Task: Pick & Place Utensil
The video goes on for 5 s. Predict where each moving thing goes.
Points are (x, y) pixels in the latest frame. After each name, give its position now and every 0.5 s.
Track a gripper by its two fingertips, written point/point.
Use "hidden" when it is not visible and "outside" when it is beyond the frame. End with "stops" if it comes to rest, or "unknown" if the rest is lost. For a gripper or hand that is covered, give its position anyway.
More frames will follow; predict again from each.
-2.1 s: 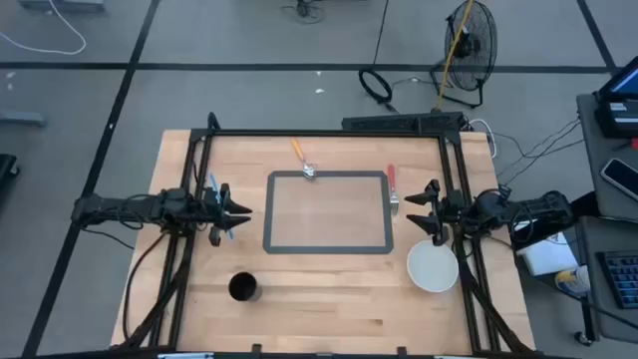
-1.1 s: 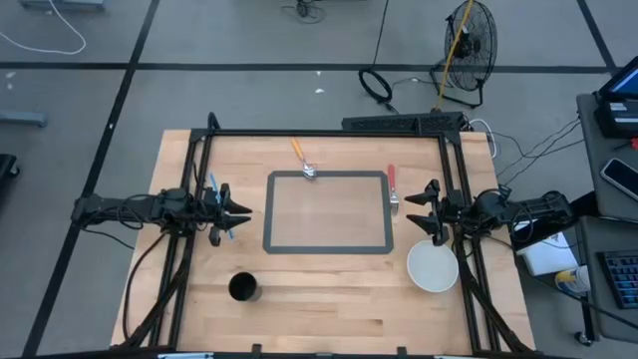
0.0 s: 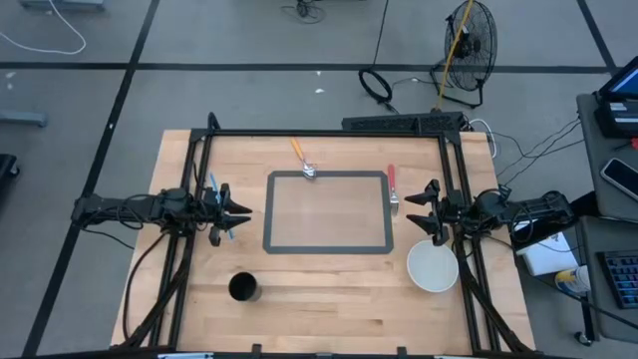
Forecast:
robot's left gripper: (253, 213)/(251, 219) (253, 213)/(251, 219) (253, 213)/(251, 220) (251, 204)/(251, 210) (235, 189)/(231, 194) (227, 185)/(222, 190) (229, 178)/(225, 182) (235, 182)/(231, 187) (255, 176)/(254, 183) (259, 180)/(258, 187) (259, 180)/(259, 186)
robot's right gripper: (403, 218)/(402, 202) (403, 218)/(402, 202) (421, 204)/(413, 193) (454, 184)/(437, 177) (444, 194)/(429, 186) (431, 195)/(419, 182) (404, 203)/(397, 188) (386, 217)/(383, 199) (401, 229)/(408, 214) (435, 238)/(444, 225) (437, 247)/(445, 234)

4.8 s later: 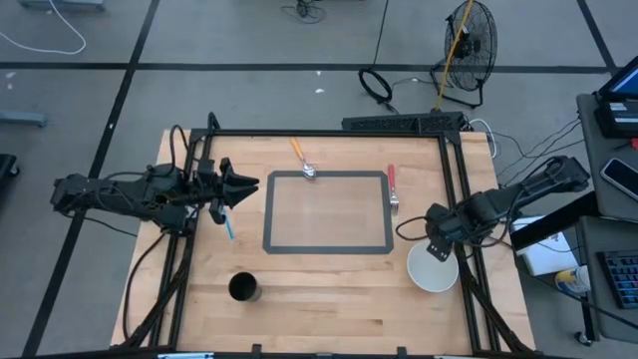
white bowl: (433, 266) (433, 266) (433, 266) (433, 266) (433, 266) (427, 267) (413, 264) (393, 247) (367, 231) (347, 219) (335, 205)
robot's right gripper: (436, 246)/(445, 234) (427, 252)/(433, 238) (422, 245)/(423, 229) (428, 248)/(426, 232) (428, 248)/(430, 236) (428, 243)/(428, 243) (427, 249)/(427, 249) (406, 237)/(406, 237) (369, 219)/(369, 219) (354, 206)/(354, 206) (344, 186)/(344, 186)

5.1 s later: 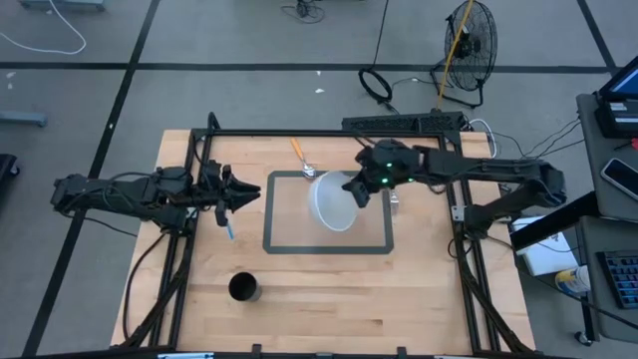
robot's left gripper: (261, 188)/(260, 194) (250, 184)/(249, 190) (250, 185)/(250, 190) (250, 185)/(250, 190) (250, 185)/(250, 190) (250, 185)/(250, 190) (260, 195)/(261, 199) (292, 191)/(295, 194) (306, 194)/(310, 197) stops
robot's right gripper: (342, 188)/(342, 188) (321, 194)/(321, 194) (343, 192)/(343, 192) (348, 195)/(348, 195) (347, 195)/(348, 195) (346, 196)/(349, 194) stops

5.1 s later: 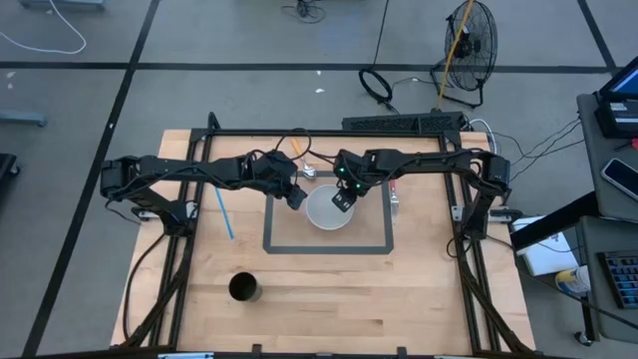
white bowl: (329, 207) (329, 207) (329, 207) (329, 207) (328, 208) (323, 213) (317, 213) (310, 212) stops
robot's left gripper: (304, 191)/(308, 195) (305, 193)/(309, 196) (305, 192)/(314, 199) (307, 198)/(317, 204) (309, 200)/(314, 203) (312, 201)/(312, 201) (304, 203)/(305, 203) (293, 197)/(293, 198) (292, 193)/(293, 194) (294, 193)/(294, 194) (295, 196)/(297, 197)
robot's right gripper: (342, 199)/(347, 194) (341, 197)/(350, 188) (357, 183)/(364, 172) (386, 169)/(393, 157) (388, 170)/(395, 157) (384, 173)/(391, 159) (383, 175)/(390, 163) (375, 185)/(382, 175) stops

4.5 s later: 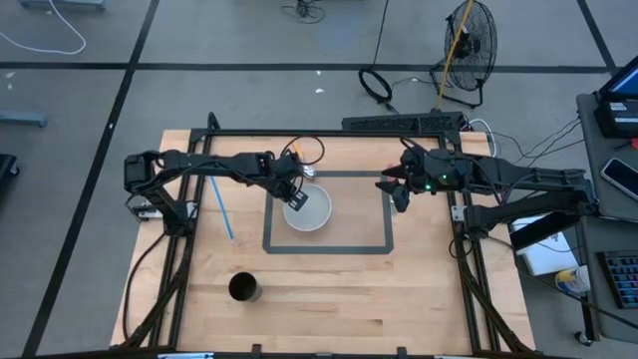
robot's left gripper: (294, 193)/(294, 194) (295, 196)/(297, 197) (295, 195)/(300, 199) (294, 190)/(303, 196) (288, 172)/(296, 181) (263, 178)/(269, 190) (257, 164)/(265, 177) (254, 144)/(265, 154) (281, 144)/(290, 148) (288, 147)/(296, 147) (285, 124)/(294, 132)
robot's right gripper: (376, 183)/(382, 173) (375, 183)/(381, 173) (375, 183)/(381, 173) (375, 183)/(381, 173) (376, 185)/(381, 174) (370, 188)/(375, 179) (388, 175)/(397, 173) (389, 174)/(400, 171) (383, 170)/(395, 166) (380, 163)/(392, 160) (380, 165)/(390, 160)

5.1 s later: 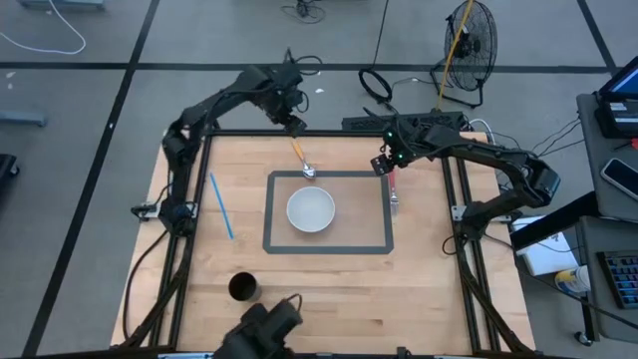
robot's left gripper: (286, 125)/(295, 133) (295, 141)/(305, 148) (294, 150)/(303, 157) (290, 146)/(296, 156) (295, 161)/(297, 171) (303, 157)/(302, 168) (287, 140)/(298, 145) (292, 149)/(297, 150) (291, 148)/(304, 148) (294, 161)/(307, 160) (295, 159)/(302, 159)
robot's right gripper: (380, 165)/(390, 161) (381, 166)/(391, 161) (383, 168)/(393, 163) (386, 176)/(396, 172) (384, 175)/(394, 171) (385, 171)/(395, 167) (384, 169)/(393, 165) stops

